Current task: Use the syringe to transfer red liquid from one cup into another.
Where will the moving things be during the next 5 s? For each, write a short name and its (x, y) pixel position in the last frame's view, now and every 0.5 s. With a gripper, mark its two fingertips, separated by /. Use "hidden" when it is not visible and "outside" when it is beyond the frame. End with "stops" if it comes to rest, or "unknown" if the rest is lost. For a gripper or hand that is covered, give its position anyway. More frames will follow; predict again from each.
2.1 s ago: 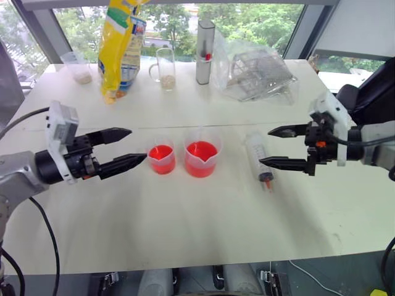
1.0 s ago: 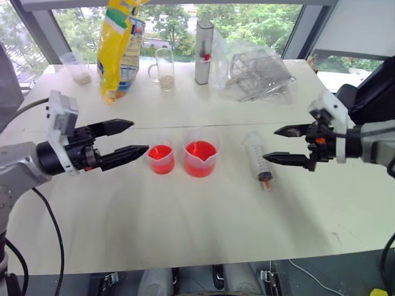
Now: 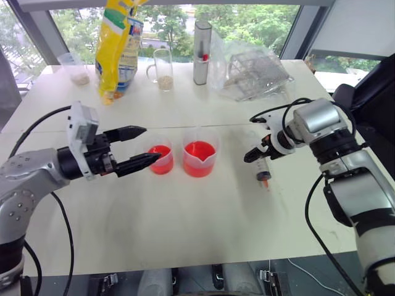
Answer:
clear plastic syringe: (257, 157) (246, 120) (229, 74) (208, 96) (199, 121) (195, 131) (195, 132) (195, 131) (194, 127) stops
left gripper: (147, 129)/(162, 155) (150, 121)/(163, 146) (154, 111)/(166, 136) (162, 103)/(173, 128) (174, 98)/(185, 122) (184, 97)/(194, 117) (190, 102)/(194, 112) (194, 102)/(196, 106) (193, 97)/(196, 101) (193, 94)/(195, 99) (193, 93)/(195, 98)
right gripper: (262, 151)/(244, 160) (246, 119)/(233, 125) (229, 75)/(213, 81) (212, 94)/(194, 105) (203, 115)/(187, 127) (199, 124)/(184, 137) stops

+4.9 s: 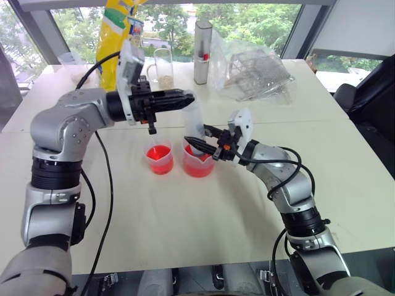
clear plastic syringe: (194, 126) (194, 126) (194, 125) (193, 121) (186, 105) (158, 69) (143, 118) (144, 117) (143, 117) (143, 115) (143, 112)
left gripper: (193, 94)/(195, 99) (193, 92)/(195, 97) (193, 91)/(195, 96) (175, 78)/(182, 91) (142, 59)/(156, 81) (105, 48)/(122, 67) (109, 47)/(126, 66) (127, 60)/(139, 75) (134, 69)/(138, 76) (135, 71)/(137, 76) (137, 70)/(140, 75)
right gripper: (199, 125)/(184, 138) (199, 125)/(184, 138) (199, 125)/(184, 138) (198, 121)/(183, 134) (190, 104)/(174, 117) (163, 72)/(144, 85) (149, 116)/(133, 130) (149, 113)/(133, 128) (148, 113)/(133, 128) (147, 111)/(132, 126) (147, 108)/(132, 122)

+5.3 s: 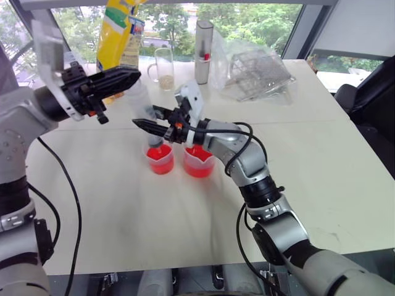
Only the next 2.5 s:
clear plastic syringe: (143, 111) (141, 112) (183, 68) (235, 100) (255, 152) (259, 161)
left gripper: (138, 70)/(141, 75) (125, 70)/(139, 85) (121, 82)/(137, 100) (133, 94)/(148, 113) (143, 107)/(158, 128) (146, 119)/(160, 141)
right gripper: (147, 106)/(132, 120) (145, 107)/(129, 120) (185, 66)/(170, 73) (235, 97)/(222, 102) (254, 148)/(243, 153) (263, 142)/(247, 151)

